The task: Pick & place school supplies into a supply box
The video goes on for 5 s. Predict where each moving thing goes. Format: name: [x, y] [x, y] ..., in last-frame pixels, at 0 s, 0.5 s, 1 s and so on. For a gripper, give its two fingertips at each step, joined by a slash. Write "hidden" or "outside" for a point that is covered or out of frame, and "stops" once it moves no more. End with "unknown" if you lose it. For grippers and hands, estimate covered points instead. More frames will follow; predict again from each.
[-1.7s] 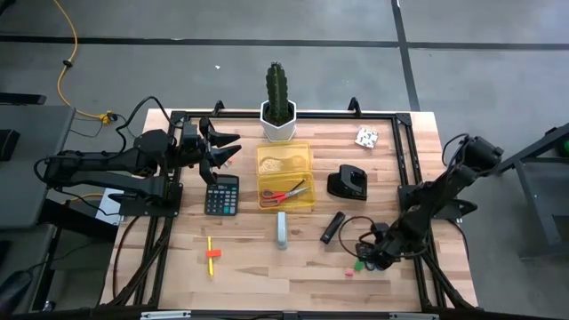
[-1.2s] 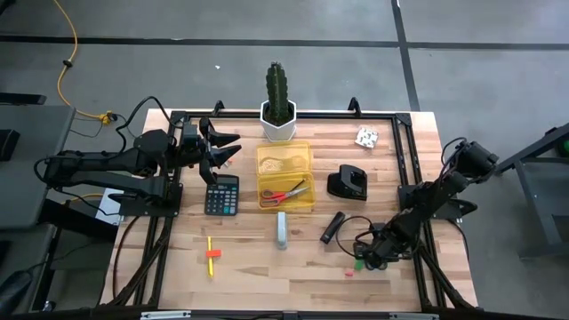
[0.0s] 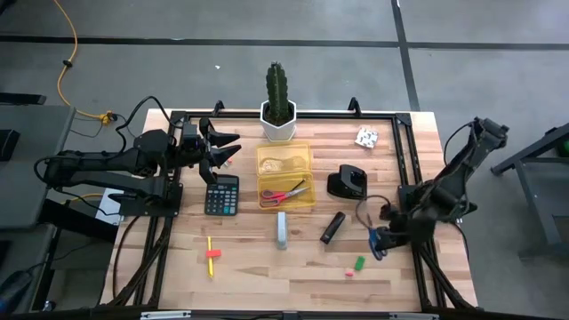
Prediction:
blue-handled scissors: [373, 234] [359, 188] [333, 162] [314, 152] [310, 150] [306, 151] [298, 159] [293, 176] [291, 186] stops
robot's right gripper: [377, 250]/[378, 250] [354, 205]/[354, 204] [325, 177]/[325, 175] [307, 167]/[307, 165] [305, 166]/[305, 165] [305, 166]/[305, 165] [289, 171]/[289, 169] [293, 189]/[293, 187] [305, 194]/[305, 192] [306, 195]/[306, 189] [306, 188]/[306, 182]

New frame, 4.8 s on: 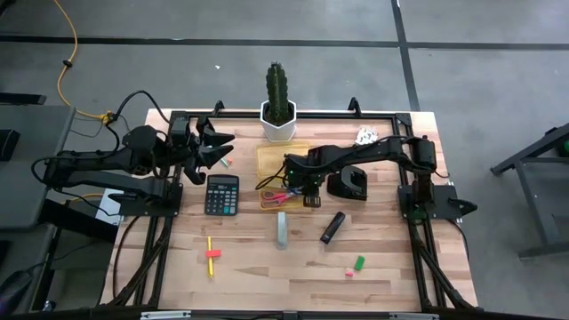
robot's left gripper: [234, 138]/[233, 146] [236, 139]/[235, 148] [236, 139]/[235, 148] [237, 140]/[236, 149] [238, 140]/[238, 149] [240, 148]/[240, 156] [235, 131]/[240, 135] [217, 142]/[225, 142] [215, 154]/[223, 150] [215, 161]/[221, 157] [218, 156]/[218, 156]
robot's right gripper: [306, 193]/[306, 187] [312, 178]/[313, 172] [319, 161]/[319, 155] [320, 157]/[320, 151] [320, 155]/[320, 149] [320, 155]/[320, 148] [320, 156]/[320, 150] [319, 158]/[320, 152] stops

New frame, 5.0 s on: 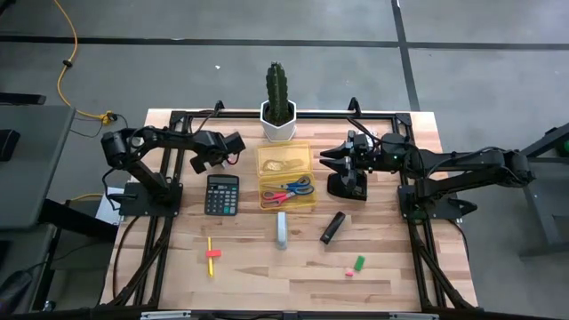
teal pen: [215, 154] [230, 130] [255, 148] [258, 151] [284, 166] [288, 186] stops
robot's left gripper: [218, 156]/[218, 156] [233, 134]/[233, 134] [254, 153]/[254, 153] [257, 156]/[257, 156] [281, 171]/[281, 171] [284, 189]/[284, 189] [285, 190]/[285, 194] [281, 170]/[284, 181] [255, 137]/[259, 148] [241, 144]/[242, 158] [241, 143]/[242, 158]

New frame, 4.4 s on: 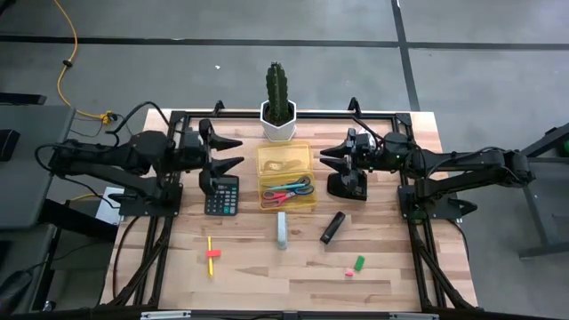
robot's right gripper: [319, 159]/[319, 153] [319, 160]/[319, 153] [324, 197]/[324, 195] [359, 256]/[365, 257] [359, 264]/[366, 266] [358, 264]/[364, 265] [362, 264]/[369, 265] [358, 264]/[365, 265] [353, 263]/[359, 264] [351, 260]/[357, 261] [355, 265]/[356, 265]

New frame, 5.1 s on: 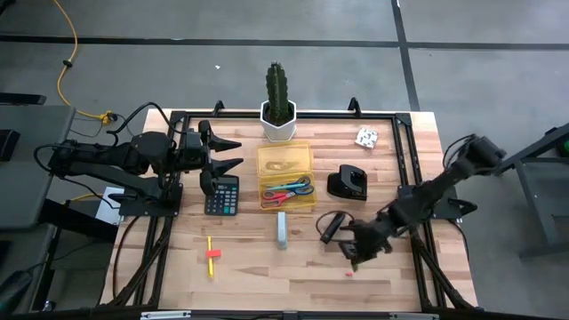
green eraser: [354, 261] [333, 223] [312, 185] [298, 163] [293, 163] [289, 163] hidden hidden hidden [293, 198] [294, 199]
robot's right gripper: [352, 264]/[352, 264] [308, 192]/[308, 192] [297, 162]/[297, 162] [297, 165]/[297, 165] [295, 160]/[295, 160] [286, 165]/[286, 165] [281, 188]/[281, 188] [284, 188]/[285, 187] [282, 189]/[286, 183] [285, 186]/[288, 178] [286, 199]/[290, 190]

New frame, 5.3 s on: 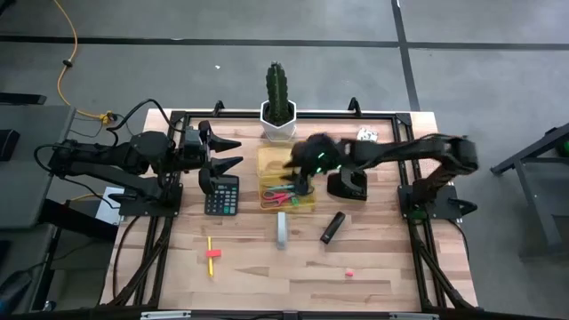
red eraser: [213, 253] [213, 253] [213, 253] hidden hidden hidden hidden hidden [238, 202] [250, 157] [263, 153]
robot's left gripper: [242, 145]/[243, 158] [241, 144]/[243, 157] [243, 155]/[245, 166] [217, 231]/[217, 244] [215, 250]/[213, 262] [215, 250]/[215, 262] [213, 249]/[213, 257] [216, 246]/[215, 249] [244, 176]/[244, 180] [255, 151]/[255, 155] [264, 151]/[265, 155]
robot's right gripper: [280, 178]/[283, 168] [298, 148]/[299, 135] [298, 148]/[298, 136] [298, 147]/[299, 135] [298, 147]/[299, 135] [298, 147]/[299, 135] [298, 147]/[299, 135] [298, 147]/[299, 135] [298, 147]/[300, 135] [293, 152]/[295, 141] [293, 151]/[295, 139]

